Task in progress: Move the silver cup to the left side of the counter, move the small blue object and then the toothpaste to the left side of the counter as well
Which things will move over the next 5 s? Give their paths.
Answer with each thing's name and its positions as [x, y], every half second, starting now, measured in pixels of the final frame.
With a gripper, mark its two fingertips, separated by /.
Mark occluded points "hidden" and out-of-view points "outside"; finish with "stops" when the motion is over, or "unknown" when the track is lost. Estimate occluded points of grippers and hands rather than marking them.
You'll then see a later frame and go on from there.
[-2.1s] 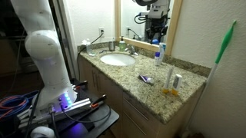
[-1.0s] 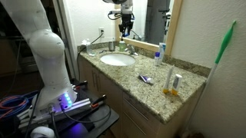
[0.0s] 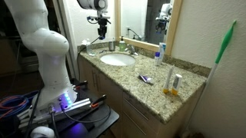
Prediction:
small blue object: [101, 38] [94, 39] [95, 39] [95, 37] [97, 41] [97, 44] [97, 47] [98, 49] [99, 50] stops
gripper: [102, 40]/[104, 38] [94, 41]/[96, 39] [95, 40]/[96, 38] [95, 38]/[97, 36] [97, 42]/[99, 41] [98, 44]/[99, 42] [97, 48]/[98, 47] [99, 50]/[100, 48] [99, 49]/[101, 47] [95, 43]/[99, 42] [96, 39]/[100, 39]

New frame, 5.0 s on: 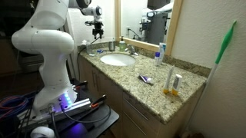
gripper: [96, 39]/[100, 39] [95, 39]/[100, 38] [99, 27]/[107, 26] [101, 27]/[110, 27] [99, 28]/[109, 29] [111, 34]/[121, 35] [119, 39]/[130, 40] [119, 40]/[130, 42] [119, 42]/[129, 43] [120, 42]/[130, 43] [119, 41]/[128, 42]

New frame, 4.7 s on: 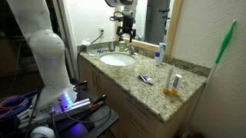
gripper: [121, 42]/[130, 42] [119, 41]/[128, 42] [119, 41]/[129, 42] [119, 40]/[129, 42] [119, 45]/[128, 46] [123, 60]/[133, 59] [127, 63]/[137, 62] [133, 67]/[142, 66] [140, 73]/[150, 70] [141, 77]/[151, 74] [141, 76]/[152, 73]

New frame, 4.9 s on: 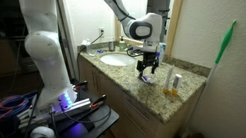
purple and white toothpaste tube: [146, 79] [146, 79] [146, 79] [146, 79] [146, 79] [145, 79] [142, 74] [136, 55] [127, 50] [114, 43] [107, 42]
gripper: [142, 76]/[152, 73] [141, 76]/[151, 73] [140, 75]/[151, 73] [140, 76]/[151, 73] [141, 84]/[152, 81] [143, 84]/[150, 82] [142, 79]/[147, 79] [138, 60]/[142, 59] [127, 53]/[131, 52] [119, 46]/[122, 46] [106, 42]/[108, 41]

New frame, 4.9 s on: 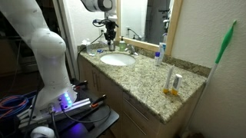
purple and white toothpaste tube: [108, 42] [104, 41] [99, 40] [96, 40] [98, 40] [99, 41] [101, 42] [102, 43] [104, 44] [105, 45] [105, 49]
gripper: [110, 45]/[112, 44] [107, 41]/[108, 40] [99, 42]/[100, 41] [98, 42]/[100, 41] [99, 42]/[101, 41] [101, 42]/[103, 41] [103, 44]/[105, 43] [104, 44]/[106, 43] [105, 46]/[106, 45] [107, 46]/[109, 45] [105, 45]/[108, 42]

